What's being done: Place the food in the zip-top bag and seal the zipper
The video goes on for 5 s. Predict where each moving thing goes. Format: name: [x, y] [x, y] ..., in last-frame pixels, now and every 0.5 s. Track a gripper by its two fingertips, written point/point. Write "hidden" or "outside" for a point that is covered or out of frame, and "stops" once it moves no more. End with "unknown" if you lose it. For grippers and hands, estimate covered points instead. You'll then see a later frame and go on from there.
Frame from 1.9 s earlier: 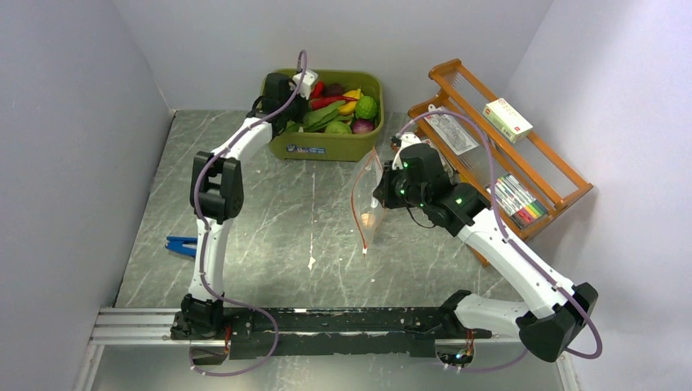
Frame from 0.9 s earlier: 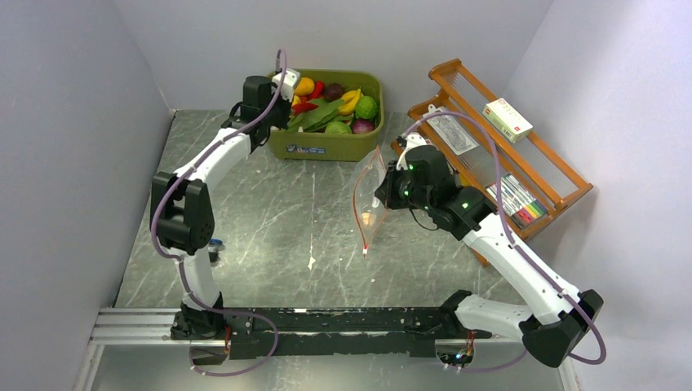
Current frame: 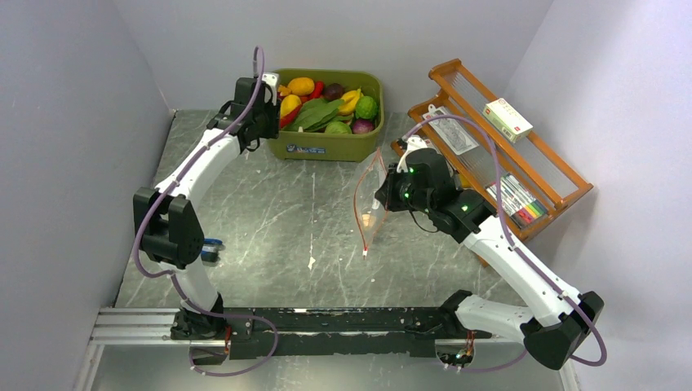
clear zip-top bag with orange zipper: [372, 201] [372, 201] [372, 201] [372, 201] [370, 199] [370, 196] [364, 191] [362, 188] [359, 187] [349, 187] [343, 186]
red chili pepper: [288, 118] [289, 118] [292, 115] [291, 113] [295, 116] [303, 120] [316, 170] [337, 184] [344, 183] stops
small beige garlic bulb: [368, 220] [367, 220] [367, 220] [367, 220] [364, 219] [360, 217] [359, 215] [358, 212] [367, 217] [357, 219] [353, 219]
robot's left gripper: [265, 127]/[277, 129] [265, 108]/[283, 113] [268, 120]/[286, 126] [275, 123]/[282, 125] [271, 111]/[279, 113] [282, 135]/[289, 137] [293, 186]/[297, 190] [316, 194]/[321, 198] [322, 190]/[328, 193] [329, 185]/[336, 187] [333, 180]/[340, 182]
robot's right gripper: [377, 194]/[378, 194] [376, 194]/[377, 194] [376, 194]/[377, 194] [376, 195]/[377, 195] [373, 195]/[374, 195] [374, 189]/[375, 189] [372, 188]/[374, 188] [368, 179]/[369, 179] [362, 178]/[363, 178] [351, 177]/[352, 177] [344, 173]/[344, 173]

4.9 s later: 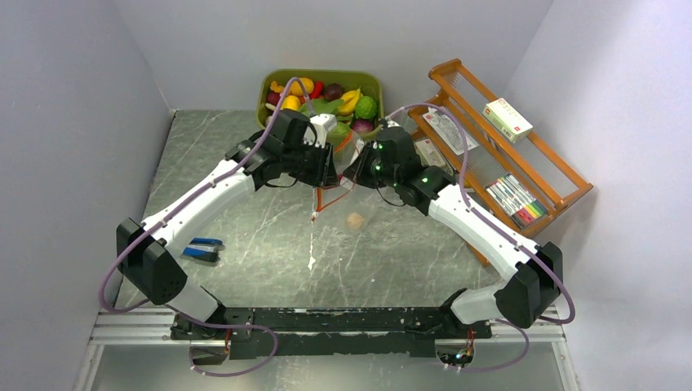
clear zip-top bag with orange zipper: [344, 187] [342, 182] [340, 178] [328, 183] [319, 188] [305, 201] [295, 205] [281, 201] stops
red chili pepper: [345, 179] [342, 191] [338, 197] [331, 203] [324, 205] [299, 213] [296, 217] [280, 211] [271, 212] stops
small beige garlic bulb: [355, 221] [344, 210] [336, 206] [328, 215] [321, 219] [293, 232] [287, 239] [269, 228] [261, 228] stops
robot's left gripper: [332, 180]/[339, 183] [328, 179]/[346, 185] [312, 165]/[332, 173] [306, 175]/[326, 184] [291, 183]/[293, 184] [284, 192]/[286, 193] [279, 193]/[281, 194] [268, 181]/[270, 182] [262, 184]/[265, 185] [271, 186]/[273, 187] [273, 187]/[275, 188]
robot's right gripper: [344, 173]/[345, 174] [344, 174]/[345, 175] [343, 172]/[344, 172] [328, 178]/[329, 178] [337, 178]/[338, 178] [327, 188]/[331, 189] [323, 163]/[341, 161] [345, 119]/[367, 119] [349, 107]/[370, 105] stops

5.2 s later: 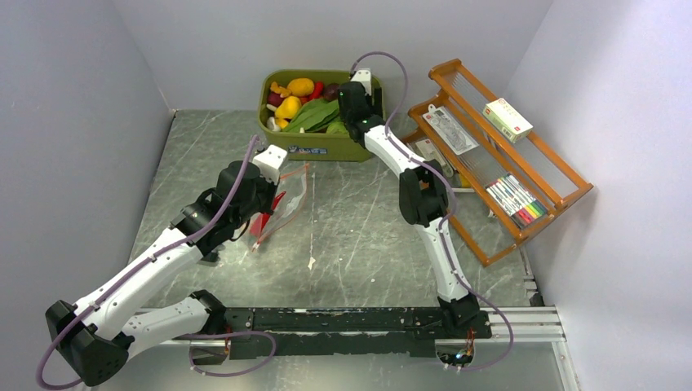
bumpy green round fruit: hidden hidden hidden [356, 106] [327, 143] [308, 173] [300, 187] [303, 188] [287, 201] [285, 202] [283, 207]
robot's right gripper: [353, 108]/[376, 108] [360, 108]/[376, 109] [352, 91]/[370, 92] [349, 108]/[367, 109] [326, 153]/[341, 151] [306, 175]/[318, 179] [297, 186]/[311, 191] [299, 186]/[315, 193] [289, 182]/[313, 191] [290, 182]/[311, 181] [310, 137]/[335, 130]

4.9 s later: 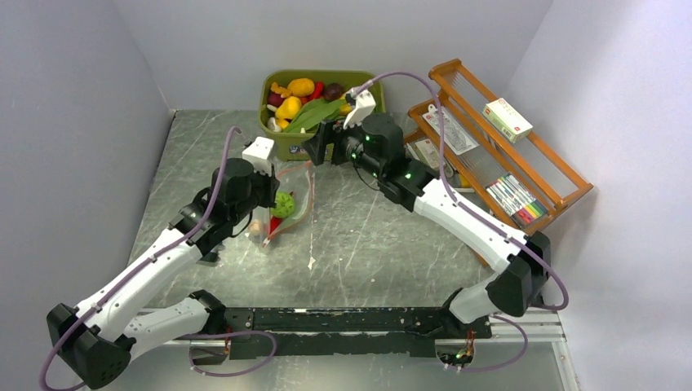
long green leafy vegetable: [316, 116] [316, 116] [314, 116] [313, 116] [314, 116] [314, 116] [313, 116] [313, 116] [314, 114] [331, 99] [347, 82]
robot's right gripper: [303, 143]/[328, 137] [336, 127]/[356, 126] [324, 110]/[343, 118] [321, 110]/[343, 118] [335, 112]/[339, 114] [335, 101]/[335, 102] [327, 102]/[343, 112] [326, 105]/[335, 110] [330, 99]/[331, 99] [339, 70]/[339, 71] [350, 65]/[351, 65]

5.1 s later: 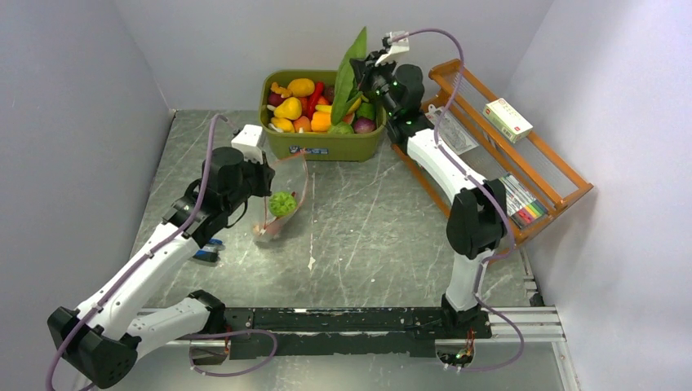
clear zip-top bag with orange zipper: [281, 200] [285, 198] [293, 190] [293, 192] [292, 194] [291, 197] [291, 199] [287, 200] [279, 199] stops
red chili pepper: [278, 219] [281, 218] [290, 210] [290, 212] [289, 214] [287, 214] [286, 215] [276, 212] [263, 209] stops
bumpy green round fruit: [282, 204] [285, 204] [295, 195] [295, 195] [294, 197] [293, 199] [294, 202] [287, 203] [271, 200] stops
long green leafy vegetable: [349, 79] [352, 71] [340, 95] [322, 121] [310, 134] [303, 159] [300, 178] [302, 200] stops
small beige garlic bulb: [263, 232] [267, 232] [276, 223] [274, 222] [273, 222] [271, 225] [271, 226] [263, 221] [252, 222] stops
robot's left gripper: [270, 170]/[273, 171] [278, 171]/[280, 171] [281, 161]/[283, 161] [285, 162]/[287, 162] [285, 163]/[287, 163] [285, 164]/[287, 164] [284, 165]/[286, 165] [284, 170]/[286, 170] stops
robot's right gripper: [352, 59]/[353, 59] [356, 54]/[357, 54] [346, 76]/[348, 75] [325, 103]/[326, 103] [314, 120]/[315, 119] [306, 144]/[308, 143] [302, 174]/[303, 174] [298, 175]/[319, 170] [358, 181]/[370, 183] [341, 201]/[348, 206] [328, 209]/[334, 216]

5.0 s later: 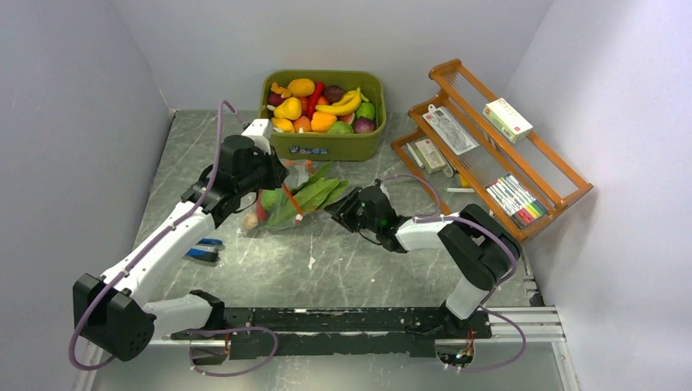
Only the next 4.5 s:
clear zip-top bag with orange zipper: [279, 199] [279, 198] [278, 199] [300, 194] [338, 185] [310, 214] [305, 219] [303, 221] [306, 219] [308, 216]
red chili pepper: [262, 208] [260, 208] [257, 208] [298, 207] [367, 204] [346, 209] [339, 210] stops
bumpy green round fruit: [270, 200] [270, 199] [269, 200] [302, 200] [357, 200] [333, 211] [326, 210] stops
long green leafy vegetable: [306, 197] [304, 197] [302, 199] [313, 192] [333, 181] [298, 219] [290, 219] [292, 220] [296, 219] [297, 217]
small beige garlic bulb: [251, 223] [251, 223] [247, 223] [294, 222] [372, 220] [346, 232] hidden hidden hidden hidden
robot's left gripper: [285, 170]/[287, 171] [286, 170]/[288, 170] [288, 172]/[290, 172] [292, 173]/[294, 174] [304, 164]/[306, 164] [308, 170]/[309, 170] [258, 163]/[272, 159] [209, 195]/[228, 176] [186, 203]/[203, 179] [187, 210]/[204, 185]
robot's right gripper: [326, 207]/[333, 215] [322, 199]/[327, 206] [318, 199]/[322, 205] [321, 193]/[321, 194] [325, 176]/[326, 176] [331, 183]/[339, 183] [293, 210]/[305, 207] [256, 226]/[280, 220] [258, 227]/[279, 218] [284, 214]/[285, 213]

